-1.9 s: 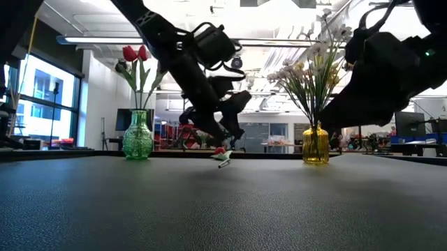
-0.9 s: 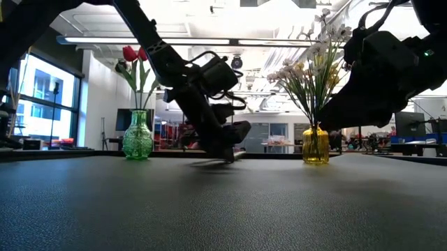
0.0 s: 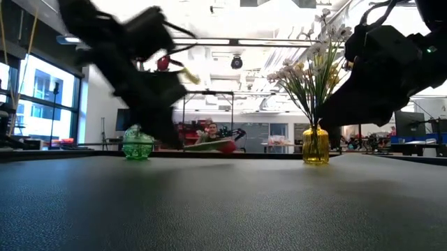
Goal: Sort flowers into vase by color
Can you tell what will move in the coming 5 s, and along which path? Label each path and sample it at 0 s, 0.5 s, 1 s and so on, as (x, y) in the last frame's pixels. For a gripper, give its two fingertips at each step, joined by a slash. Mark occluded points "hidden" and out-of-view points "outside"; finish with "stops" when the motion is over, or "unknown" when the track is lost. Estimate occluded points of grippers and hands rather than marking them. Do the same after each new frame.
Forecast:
red tulip with green stem: (175, 146) (137, 159) (137, 160) (141, 160) (164, 106) (160, 25) (145, 26) (146, 40) (146, 54) (145, 68) (147, 76)
left gripper: (178, 147)/(182, 146) (141, 165)/(145, 163) (152, 166)/(156, 164) (167, 166)/(170, 165) (176, 107)/(178, 105) (166, 20)/(165, 17) (149, 15)/(148, 13) (149, 30)/(149, 27) (149, 42)/(149, 40) (149, 53)/(149, 51) (151, 60)/(150, 57)
right gripper: (318, 121)/(318, 114) (315, 119)/(315, 112) (315, 119)/(315, 112) (315, 119)/(315, 112) (315, 119)/(315, 112) (315, 118)/(315, 111) (313, 117)/(313, 110) (310, 117)/(310, 110) stops

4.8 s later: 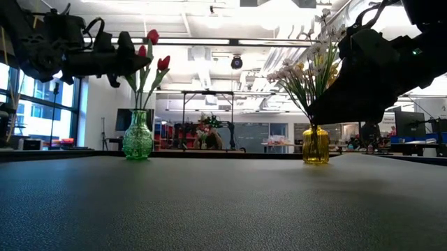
red tulip with green stem: (146, 75) (150, 79) (154, 84) stops
left gripper: (151, 61)/(150, 59) (150, 56)/(151, 52) (150, 51)/(151, 44) (154, 31)/(154, 29) (153, 36)/(153, 35) (124, 16)/(124, 14) (104, 3)/(102, 2) (103, 4)/(102, 3) (106, 16)/(105, 14) (102, 14)/(100, 11) (103, 19)/(101, 17)
right gripper: (309, 116)/(308, 110) (309, 116)/(308, 110) (309, 116)/(308, 110) (309, 116)/(308, 110) (315, 57)/(320, 43) (340, 25)/(343, 16) (349, 34)/(350, 31) (339, 36)/(340, 32) (338, 44)/(340, 41) stops

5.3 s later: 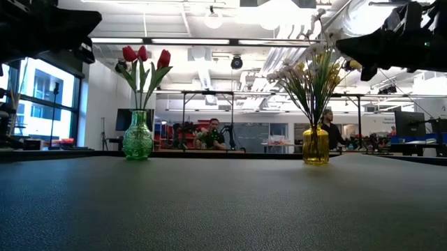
left gripper: (101, 17)/(100, 15) (100, 17)/(98, 15) (108, 33)/(107, 31) (109, 34)/(107, 32) (109, 39)/(108, 37) (110, 56)/(108, 54) (109, 55)/(107, 53) (105, 52)/(104, 50) stops
right gripper: (335, 45)/(337, 42) (344, 67)/(346, 63) (364, 55)/(365, 52) (374, 45)/(375, 42) (382, 38)/(383, 34) (382, 38)/(383, 34) (382, 38)/(383, 34) (381, 38)/(382, 35) (372, 45)/(373, 41) (359, 59)/(360, 56) (360, 60)/(361, 57)

